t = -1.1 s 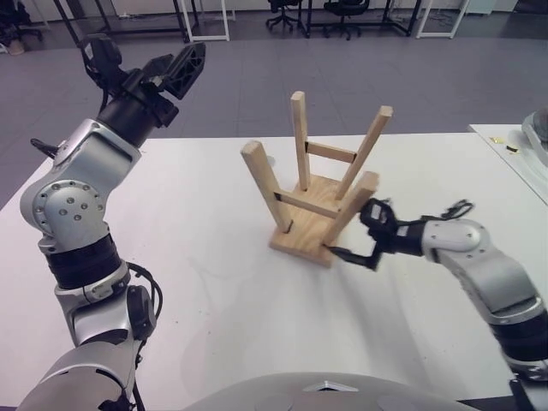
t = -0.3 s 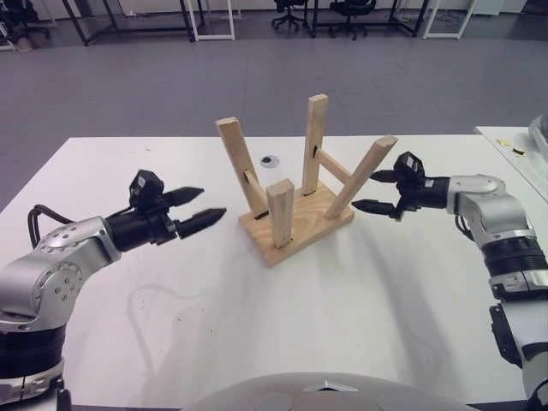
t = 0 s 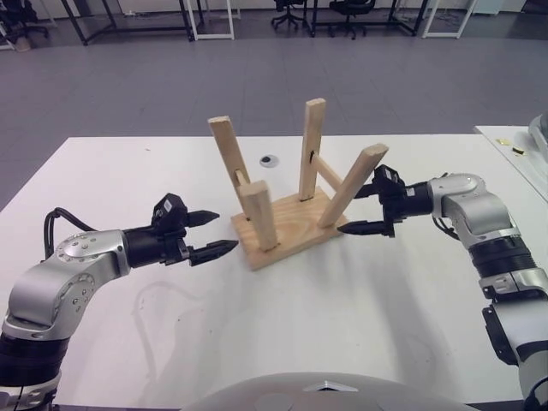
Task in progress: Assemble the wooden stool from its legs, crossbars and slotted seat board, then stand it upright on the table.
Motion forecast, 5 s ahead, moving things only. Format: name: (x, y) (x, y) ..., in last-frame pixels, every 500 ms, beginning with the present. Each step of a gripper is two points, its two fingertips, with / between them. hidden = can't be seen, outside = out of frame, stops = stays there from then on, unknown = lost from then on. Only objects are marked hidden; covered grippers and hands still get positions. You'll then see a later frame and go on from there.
wooden stool: (292, 193) (282, 201) (277, 201) (277, 202) (283, 190) (283, 189) (286, 204) (281, 202) (273, 198) stops
left gripper: (219, 215)/(238, 242) (215, 238)/(231, 265) (233, 240)/(247, 264) (240, 246)/(247, 255) (241, 218)/(247, 225) (243, 216)/(248, 212) (260, 221)/(268, 218) (245, 224)/(250, 223) (212, 212)/(216, 214) (209, 224)/(215, 248) (220, 225)/(228, 249)
right gripper: (344, 195)/(337, 229) (332, 218)/(325, 253) (315, 228)/(308, 253) (315, 241)/(311, 253) (319, 217)/(316, 225) (322, 213)/(318, 209) (323, 199)/(318, 195) (318, 201)/(313, 197) (331, 198)/(326, 197) (344, 216)/(341, 239) (335, 219)/(331, 243)

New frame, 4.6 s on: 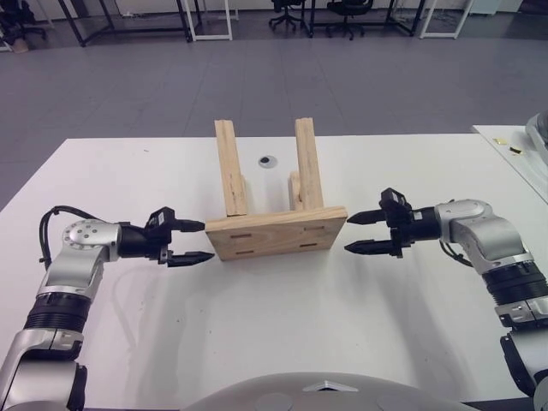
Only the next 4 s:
wooden stool: (274, 198) (274, 197) (275, 197) (282, 152) (283, 134) (285, 138) (292, 150) (321, 149) (337, 148)
left gripper: (208, 226)/(215, 254) (223, 225)/(231, 248) (231, 228)/(237, 246) (231, 144)/(235, 136) (232, 119)/(235, 108) (238, 110)/(241, 98) (229, 128)/(231, 115) (164, 171)/(164, 157) (125, 197)/(123, 182)
right gripper: (347, 220)/(344, 247) (332, 219)/(328, 242) (326, 221)/(323, 236) (340, 165)/(339, 158) (337, 116)/(337, 106) (334, 108)/(333, 97) (345, 123)/(347, 110) (380, 146)/(393, 125) (401, 159)/(420, 134)

